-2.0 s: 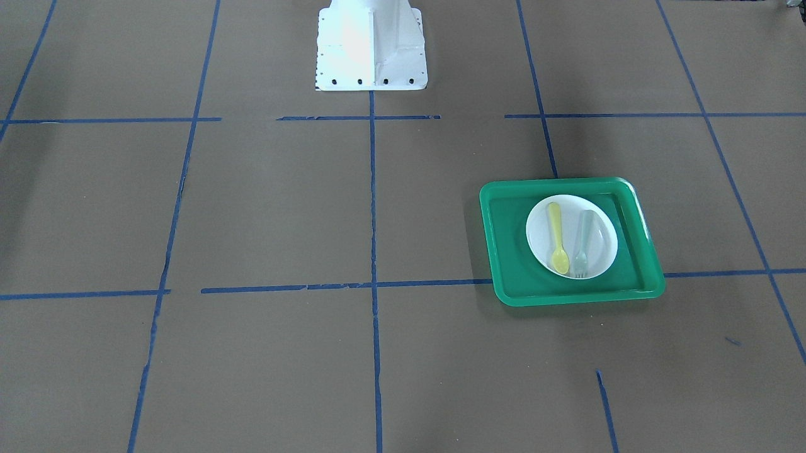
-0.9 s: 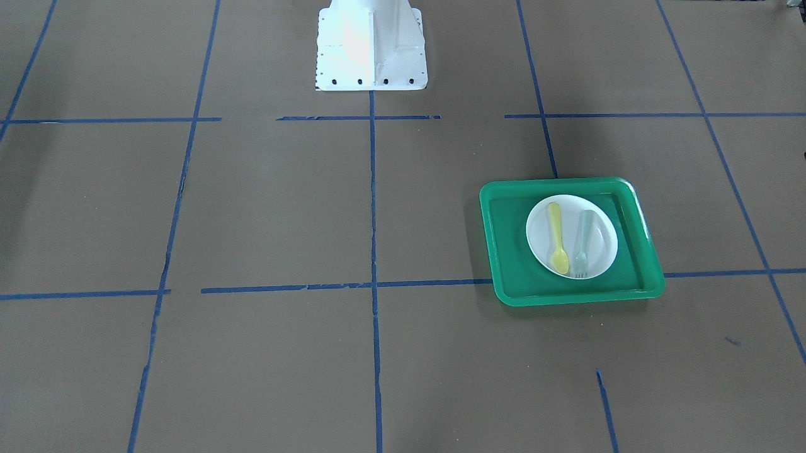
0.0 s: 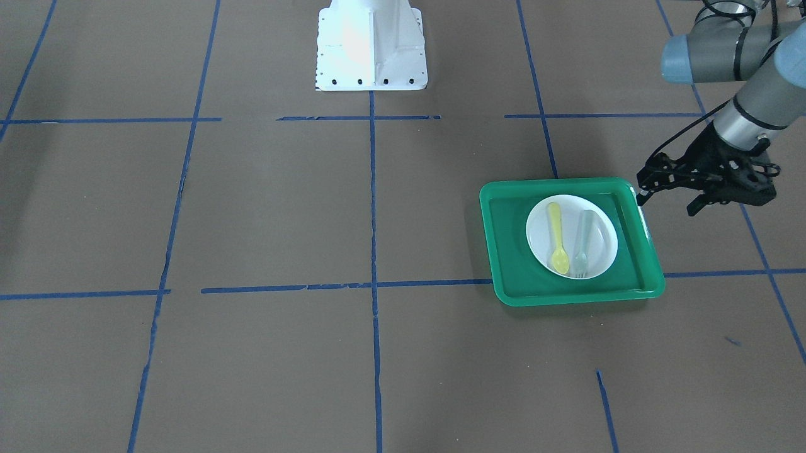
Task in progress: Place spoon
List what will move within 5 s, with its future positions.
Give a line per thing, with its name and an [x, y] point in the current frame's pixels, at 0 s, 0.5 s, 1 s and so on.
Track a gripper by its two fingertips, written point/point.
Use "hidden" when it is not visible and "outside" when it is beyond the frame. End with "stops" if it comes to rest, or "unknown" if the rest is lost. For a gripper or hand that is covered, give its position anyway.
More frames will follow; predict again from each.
yellow plastic spoon: [558, 239] [558, 239] [558, 239] [558, 239] [558, 239] [558, 239] [559, 239] [560, 239] [562, 239] [552, 240] [536, 242]
robot's left gripper: [690, 216]/[642, 206] [626, 231]/[581, 224] [597, 235]/[554, 228] [582, 236]/[542, 230] [566, 241]/[546, 238] [566, 241]/[547, 238] [568, 241]/[548, 238] [563, 242]/[549, 240] [562, 240]/[554, 239] [569, 242]/[561, 242] [543, 244]/[535, 245]

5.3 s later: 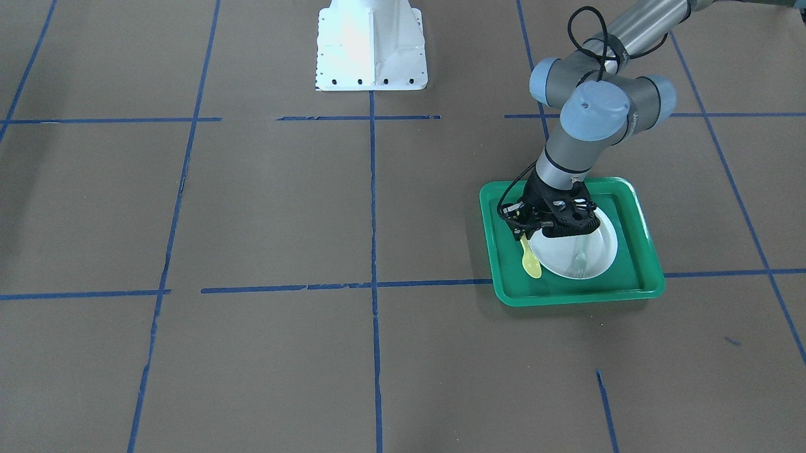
yellow plastic spoon: [526, 243] [518, 243] [514, 242] stops
robot's left gripper: [524, 243]/[516, 244] [515, 244]/[508, 245] [510, 241]/[502, 242] [512, 239]/[496, 241] [510, 235]/[492, 235] [549, 234]/[509, 236] [640, 227]/[591, 227] [801, 204]/[743, 200] outside outside outside

